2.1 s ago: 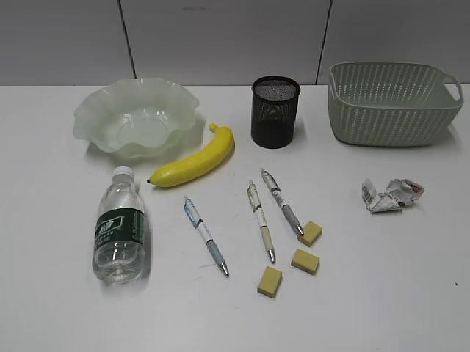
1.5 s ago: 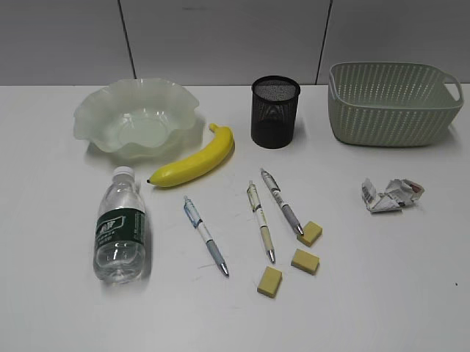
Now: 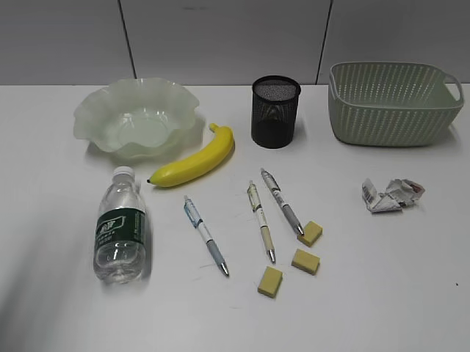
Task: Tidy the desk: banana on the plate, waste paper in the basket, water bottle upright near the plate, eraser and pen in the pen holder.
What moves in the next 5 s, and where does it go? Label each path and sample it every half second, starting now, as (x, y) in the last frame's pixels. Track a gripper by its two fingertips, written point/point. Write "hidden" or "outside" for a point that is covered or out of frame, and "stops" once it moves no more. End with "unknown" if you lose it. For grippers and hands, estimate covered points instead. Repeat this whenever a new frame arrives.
yellow banana: (195, 160) (195, 160) (195, 160) (195, 160) (196, 160) (198, 157) (187, 146) (167, 129) (152, 119) (149, 121) (148, 122)
robot's left gripper: outside (170, 118)/(192, 135) (223, 133)/(243, 150) (227, 136)/(243, 155) (202, 136)/(219, 154) (200, 159)/(213, 174) (205, 80)/(223, 90) (157, 92)/(173, 100) (148, 110)/(173, 124) (101, 37)/(128, 45) outside

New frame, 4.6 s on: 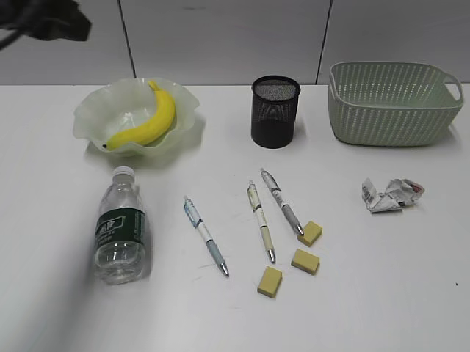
crumpled paper: (392, 195) (392, 195) (392, 195) (392, 195) (392, 195) (395, 181) (399, 157) (403, 131) (405, 116) stops
robot's left gripper: (56, 25)/(86, 33) outside stops
robot's right gripper: outside outside outside outside (418, 175)/(451, 162) (410, 191)/(414, 188) (433, 48)/(434, 48) (416, 52)/(448, 45) outside outside outside

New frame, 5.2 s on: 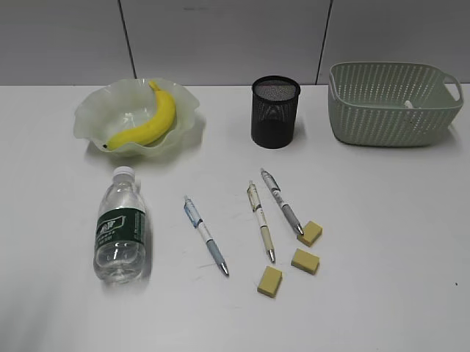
water bottle with green label: (120, 227) (120, 227) (121, 227) (125, 225) (129, 223) (120, 208) (108, 141) (117, 113) (121, 148) (121, 156) (119, 164)
robot's left gripper: outside (18, 143)/(46, 146) (80, 175)/(121, 181) (101, 208)/(141, 206) (118, 200)/(156, 199) (111, 192)/(138, 193) (91, 100)/(120, 107) (101, 82)/(129, 94) (109, 122)/(134, 133) (110, 133)/(134, 144) (110, 139)/(134, 150)

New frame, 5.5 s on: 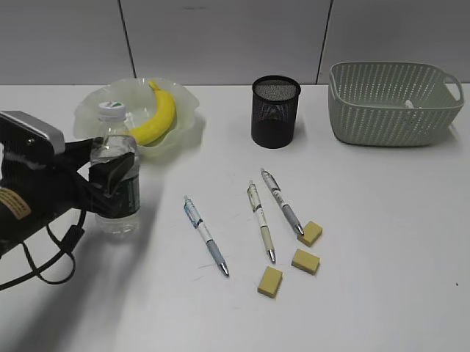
water bottle with green label: (116, 172) (118, 181) (109, 192) (104, 197) stops
robot's left gripper: (105, 148)/(130, 160) (104, 157)/(134, 173) (97, 157)/(130, 175) (76, 130)/(114, 146) outside/(35, 76) outside stops
robot's right gripper: outside outside outside outside outside outside outside outside (453, 188)/outside (289, 200)/(311, 193) (272, 191)/(292, 185)

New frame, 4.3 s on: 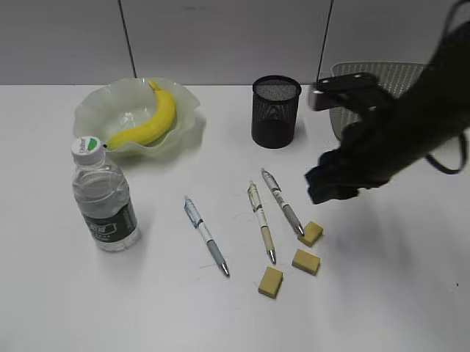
grey and white pen: (282, 202) (282, 202) (282, 202) (282, 145) (282, 89) (281, 48) (279, 67) (276, 86) (273, 102) (273, 102) hidden
yellow eraser: (310, 232) (310, 232) (310, 232) (313, 232) (317, 231) stops
robot's left gripper: outside outside outside outside outside outside outside outside outside outside (128, 60)/(149, 69)
robot's right gripper: (315, 194)/(333, 188) (273, 191)/(294, 185) (270, 191)/(290, 185) (276, 187)/(282, 186) outside (277, 56)/(283, 54) (268, 64)/(299, 58) (342, 83)/(378, 68) outside outside outside

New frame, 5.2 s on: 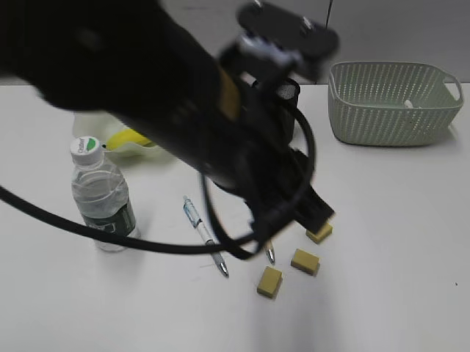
blue and white pen: (206, 235) (206, 235) (206, 236) (207, 236) (219, 225) (276, 83) (280, 65) (281, 92) (282, 101) stops
robot's left gripper: (271, 174)/(294, 192) (222, 193)/(256, 197) (192, 210)/(222, 207) (191, 213)/(206, 212) (213, 202)/(221, 201) (279, 49)/(287, 49) (292, 12)/(299, 13) (296, 35)/(303, 37) (294, 30)/(309, 35) outside outside

